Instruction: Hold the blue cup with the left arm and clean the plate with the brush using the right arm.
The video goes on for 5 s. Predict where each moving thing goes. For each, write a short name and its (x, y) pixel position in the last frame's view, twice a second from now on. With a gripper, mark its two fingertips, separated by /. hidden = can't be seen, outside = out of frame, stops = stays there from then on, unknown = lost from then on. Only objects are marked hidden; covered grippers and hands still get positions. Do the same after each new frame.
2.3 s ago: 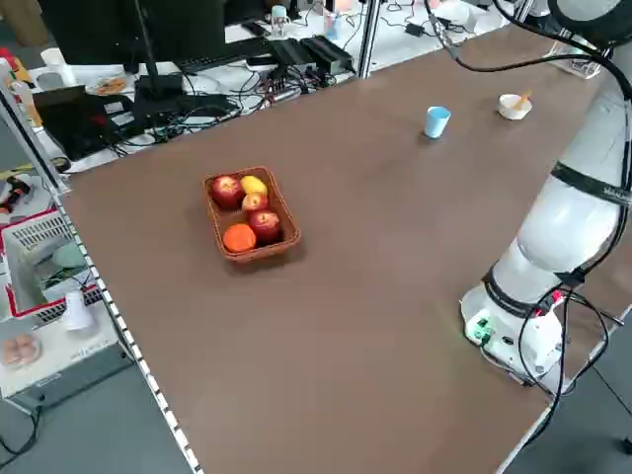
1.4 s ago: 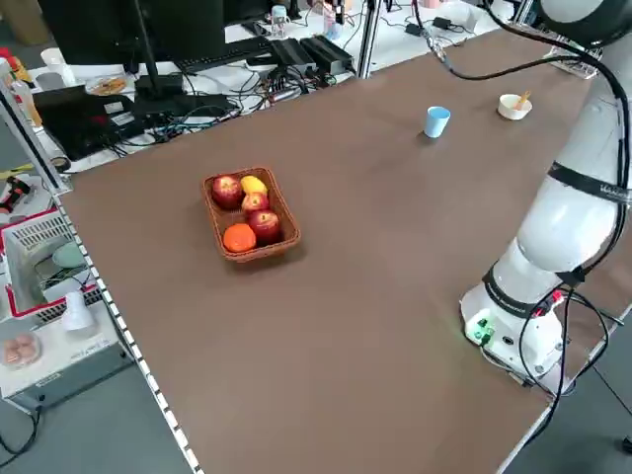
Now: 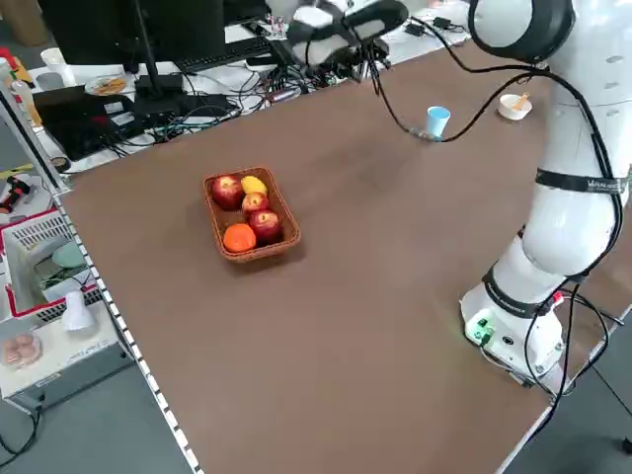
left gripper: (357, 81)/(388, 67) (370, 91)/(394, 94) (383, 99)/(401, 116) (397, 103)/(416, 121) (411, 107)/(431, 125) (419, 109)/(439, 126) (422, 110)/(443, 126) (425, 110)/(446, 126) (428, 111)/(447, 126) stops
right gripper: outside outside (540, 66)/(558, 77) (534, 72)/(552, 84) (529, 79)/(546, 91) (526, 83)/(543, 95) (524, 85)/(540, 96) (523, 87)/(537, 98) (523, 89)/(535, 98) stops

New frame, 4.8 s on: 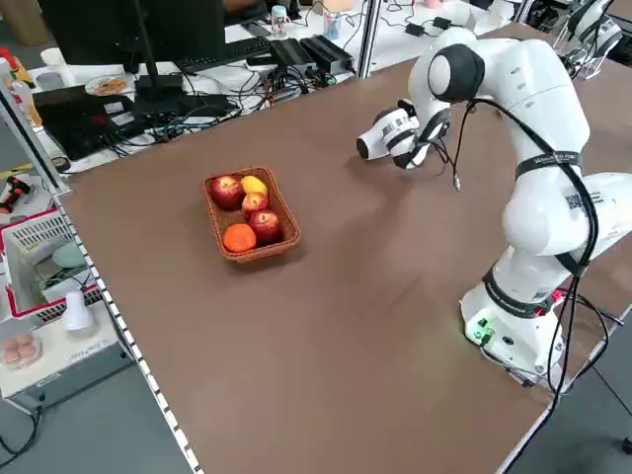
right gripper: (524, 92)/(531, 97) (524, 92)/(531, 97) (524, 92)/(531, 97) (524, 91)/(531, 96) (524, 86)/(531, 91) (524, 77)/(531, 82) (523, 67)/(530, 72) (522, 58)/(529, 62) (521, 52)/(528, 56) (520, 48)/(527, 52) (521, 44)/(528, 47)

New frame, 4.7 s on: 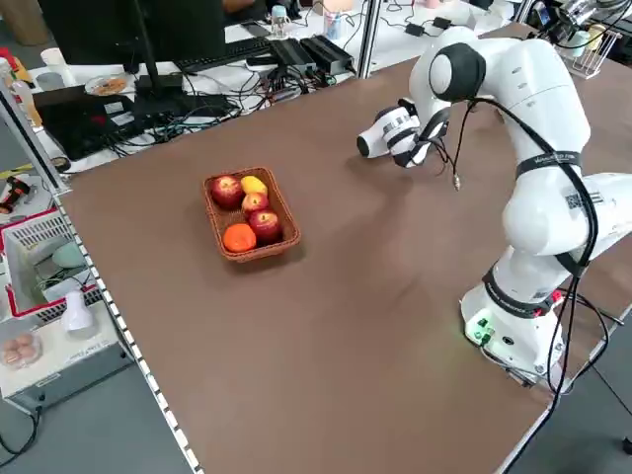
right gripper: (519, 46)/(526, 50) (522, 42)/(529, 45) (521, 40)/(528, 42) (513, 41)/(520, 43) (496, 46)/(503, 49) (479, 51)/(486, 54) (468, 53)/(475, 56) (462, 53)/(469, 56) (459, 54)/(466, 57) (456, 56)/(463, 59) (453, 60)/(460, 63)

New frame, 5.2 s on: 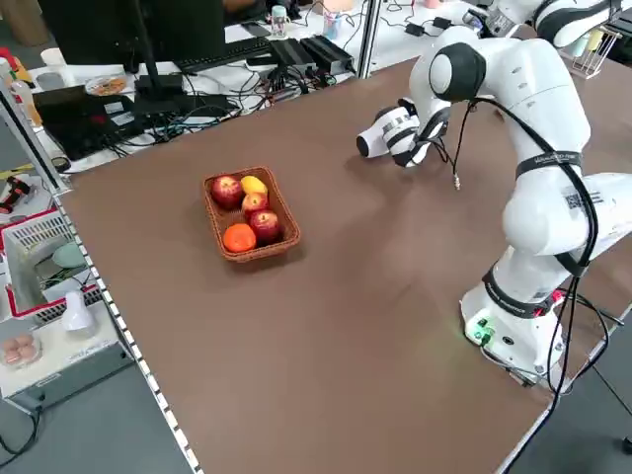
right gripper: (451, 61)/(458, 65) (449, 67)/(456, 71) (447, 74)/(453, 78) (445, 82)/(451, 86) (444, 85)/(451, 89) (445, 79)/(452, 83) (445, 81)/(452, 85) (444, 85)/(451, 89) (443, 88)/(450, 92) stops

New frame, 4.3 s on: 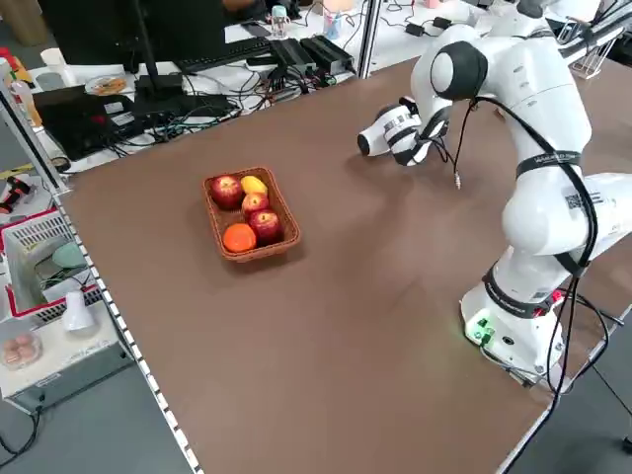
left gripper: (432, 116)/(445, 125) (432, 116)/(445, 125) (432, 116)/(445, 125) (432, 116)/(445, 125) (432, 116)/(445, 125) (432, 116)/(445, 125) (430, 112)/(447, 125) (428, 109)/(449, 124) (428, 105)/(450, 121) (429, 100)/(451, 116) (428, 93)/(449, 109)
right gripper: (442, 90)/(449, 94) (442, 90)/(449, 94) (442, 91)/(449, 94) (442, 91)/(449, 95) (445, 81)/(452, 84) (447, 70)/(454, 74) (453, 58)/(460, 62) (460, 46)/(467, 50) (473, 38)/(480, 41) (487, 32)/(494, 35) (500, 32)/(507, 35)

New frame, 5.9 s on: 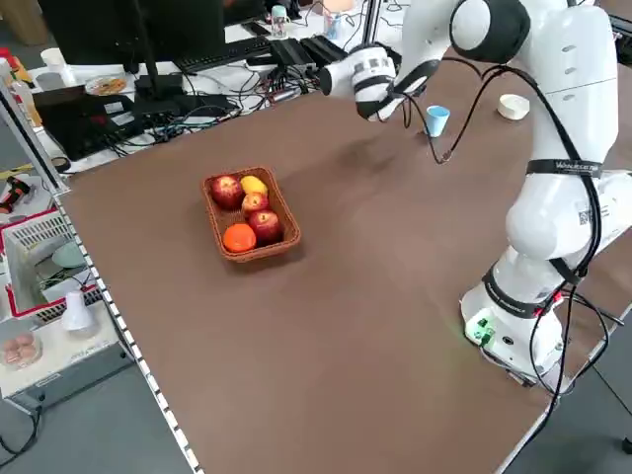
wooden-handled brush: hidden hidden hidden (512, 65) (512, 68) (512, 70) (513, 73) (514, 76) (515, 79) (517, 84) (520, 90)
left gripper: (404, 77)/(424, 91) (386, 80)/(410, 86) (368, 83)/(397, 82) (350, 86)/(384, 77) (339, 68)/(378, 62) (328, 51)/(373, 47) (325, 37)/(373, 34) (334, 27)/(382, 23) (340, 20)/(389, 14) stops
right gripper: (515, 39)/(521, 42) (515, 42)/(522, 45) (515, 45)/(522, 48) (515, 47)/(522, 50) (517, 50)/(524, 53) (518, 53)/(525, 56) (519, 55)/(526, 58) (519, 58)/(526, 61) (520, 61)/(527, 64) (521, 66)/(528, 69) (523, 71)/(530, 73)

